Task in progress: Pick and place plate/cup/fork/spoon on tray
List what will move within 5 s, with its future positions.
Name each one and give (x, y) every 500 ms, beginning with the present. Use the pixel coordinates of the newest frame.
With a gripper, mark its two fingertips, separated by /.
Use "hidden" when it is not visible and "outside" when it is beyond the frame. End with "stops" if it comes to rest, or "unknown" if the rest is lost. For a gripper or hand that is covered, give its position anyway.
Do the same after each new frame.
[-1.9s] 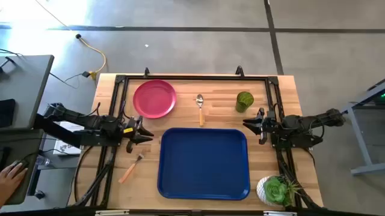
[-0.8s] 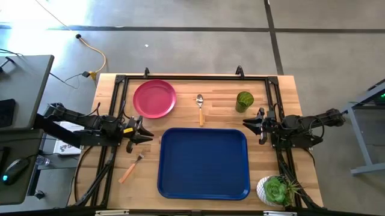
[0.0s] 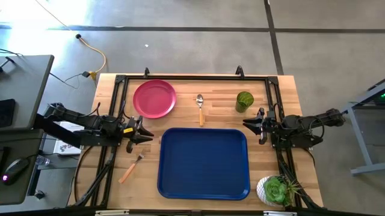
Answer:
robot's left gripper: (154, 137)/(153, 140) (154, 137)/(153, 140) (154, 137)/(153, 140) (154, 136)/(153, 139) (155, 130)/(154, 133) stops
robot's right gripper: (243, 123)/(243, 121) (243, 123)/(243, 121) (243, 123)/(243, 121) (243, 123)/(243, 121) (243, 123)/(243, 121) (251, 113)/(251, 111) (262, 96)/(263, 94) (261, 96)/(263, 94) (251, 104)/(253, 103) (238, 102)/(241, 101) (237, 103)/(240, 101)

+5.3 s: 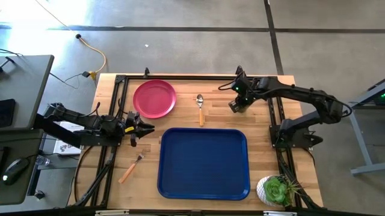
robot's right gripper: (238, 103)/(240, 101) (237, 103)/(241, 100) (236, 106)/(240, 103) (238, 105)/(238, 105) (237, 98)/(237, 98) (232, 107)/(232, 107) (233, 129)/(233, 129) (232, 145)/(232, 145) (231, 152)/(231, 152) (229, 148)/(229, 148) (226, 148)/(226, 148)

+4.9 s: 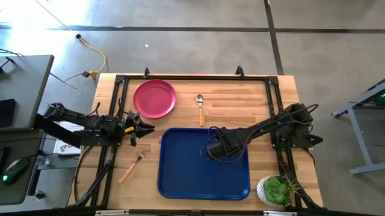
robot's left gripper: (155, 128)/(155, 131) (155, 128)/(155, 131) (155, 128)/(155, 131) (155, 127)/(155, 130) (154, 124)/(155, 126) (152, 121)/(152, 125) (155, 114)/(155, 120) stops
robot's right gripper: (226, 148)/(226, 148) (225, 149)/(227, 147) (224, 148)/(229, 146) (218, 146)/(223, 143) (209, 131)/(215, 129) (209, 130)/(214, 127) (209, 125)/(215, 123) (218, 104)/(223, 101) (233, 85)/(238, 82) (242, 78)/(246, 75) (241, 80)/(246, 77)

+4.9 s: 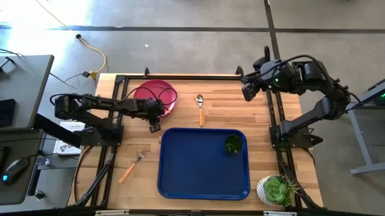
pink plate: (155, 99) (154, 98) (159, 96) (169, 96) (185, 113) (194, 133) (197, 150) (198, 158) (200, 164) stops
robot's left gripper: (157, 115)/(158, 119) (157, 117)/(157, 117) (159, 116)/(159, 116) (169, 115)/(169, 115) (173, 130)/(173, 130) (171, 147)/(171, 147) (172, 159)/(172, 159) (174, 164)/(174, 164) (177, 169)/(177, 169) stops

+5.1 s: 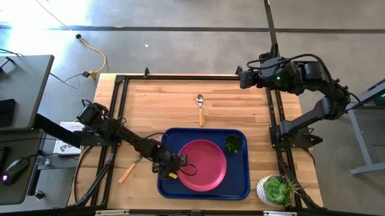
robot's left gripper: (178, 169)/(178, 169) (179, 168)/(177, 169) (180, 166)/(177, 167) (179, 163)/(176, 164) (176, 148)/(174, 150) (163, 118)/(164, 121) (149, 102)/(151, 104) (142, 92)/(145, 93) (137, 85)/(139, 87) stops
robot's right gripper: (238, 74)/(243, 74) (238, 74)/(243, 74) (238, 74)/(243, 74) (238, 74)/(243, 74) (235, 78)/(239, 77) (226, 81)/(230, 79) (216, 82)/(221, 79) (210, 87)/(214, 85) (203, 95)/(207, 94) (198, 101)/(203, 100) (199, 111)/(203, 109)

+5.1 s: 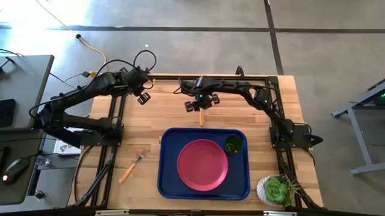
spoon with wooden handle: (200, 110) (200, 110) (201, 110) (200, 110) (197, 109) (193, 113) (190, 120) (188, 128) (187, 130) (179, 142) (173, 151)
robot's left gripper: (139, 84)/(141, 86) (139, 84)/(141, 86) (139, 84)/(141, 86) (140, 86)/(142, 88) (142, 87)/(144, 89) (142, 86)/(144, 89) (139, 89)/(141, 91) (143, 107)/(145, 109) (144, 119)/(145, 121) (141, 113)/(142, 115) (141, 110)/(142, 113)
robot's right gripper: (199, 111)/(204, 110) (198, 112)/(203, 110) (199, 113)/(202, 112) (200, 111)/(201, 111) (195, 110)/(196, 110) (191, 115)/(192, 115) (182, 131)/(182, 131) (185, 131)/(186, 130) (187, 131)/(187, 131) (178, 142)/(178, 142) (173, 150)/(173, 150)

